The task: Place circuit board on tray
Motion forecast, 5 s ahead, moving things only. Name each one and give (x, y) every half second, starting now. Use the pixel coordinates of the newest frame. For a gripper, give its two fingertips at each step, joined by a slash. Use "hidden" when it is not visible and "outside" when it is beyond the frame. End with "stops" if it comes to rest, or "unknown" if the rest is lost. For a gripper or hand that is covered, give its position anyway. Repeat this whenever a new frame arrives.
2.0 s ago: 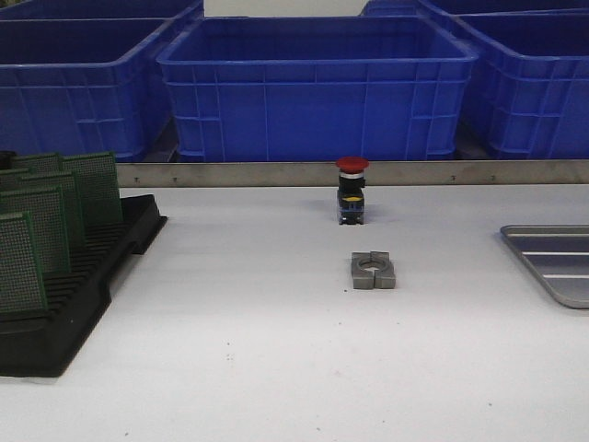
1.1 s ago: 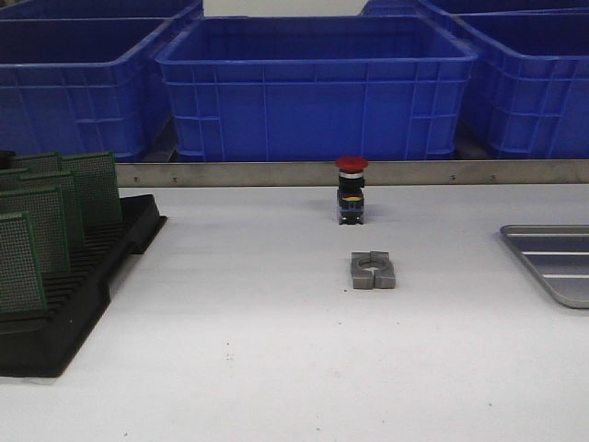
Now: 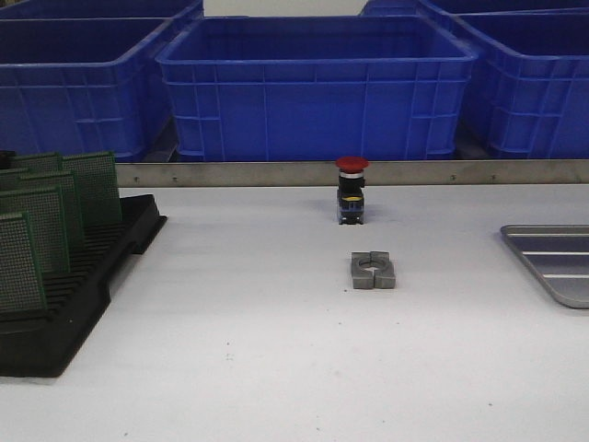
green perforated circuit board: (3, 267) (14, 243) (25, 219) (37, 195) (230, 106) (314, 101) (314, 101) (314, 101) (314, 101) (314, 100) (381, 181)
robot's left gripper: outside outside (30, 279)/(21, 296) (63, 206)/(62, 207) (256, 104)/(255, 105) (342, 93)/(342, 94) (342, 93)/(342, 94) (342, 93)/(342, 94) (342, 93)/(342, 94) (342, 93)/(342, 94) (343, 87)/(344, 92)
robot's right gripper: outside outside outside outside outside outside outside outside (366, 119)/(389, 100) (332, 132)/(333, 132) (378, 214)/(379, 214)

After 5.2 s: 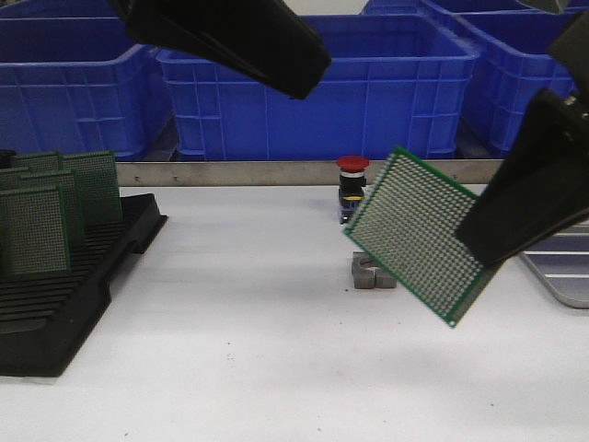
green perforated circuit board: (425, 237) (587, 203) (587, 237) (587, 271) stops
robot's left gripper: (343, 85)/(346, 90) (343, 85)/(346, 90) (343, 85)/(346, 90) (238, 120)/(229, 138) (22, 184)/outside outside outside outside (149, 149)/(148, 149) (276, 119)/(276, 120) (282, 132)/(282, 133)
robot's right gripper: (448, 260)/(448, 261) outside outside (581, 222)/outside (582, 223)/outside (582, 222)/outside (582, 223)/outside (582, 224)/outside (580, 226)/outside (457, 240)/(491, 241) (323, 218)/(344, 204)

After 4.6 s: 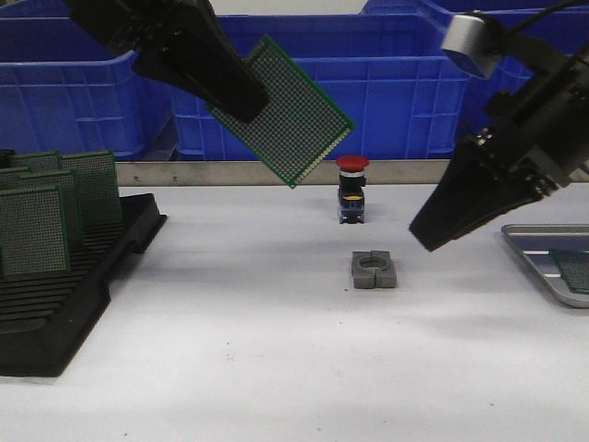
green perforated circuit board: (281, 112) (280, 115) (280, 118) (297, 143) (415, 193) (545, 195) (569, 241) (571, 261) stops
robot's left gripper: (280, 125)/(280, 125) (282, 132)/(282, 132) (282, 132)/(282, 132) (284, 124)/(284, 137) (284, 124)/(284, 137) (284, 124)/(284, 137) (284, 124)/(284, 137) (286, 116)/(285, 129) (231, 50)/(231, 50) outside outside
robot's right gripper: (420, 245)/(448, 242) (309, 198)/(331, 187) (300, 165)/(303, 165) (305, 178)/(305, 178) (434, 233)/(435, 233) (578, 228)/(579, 228) (581, 254)/outside outside outside outside outside

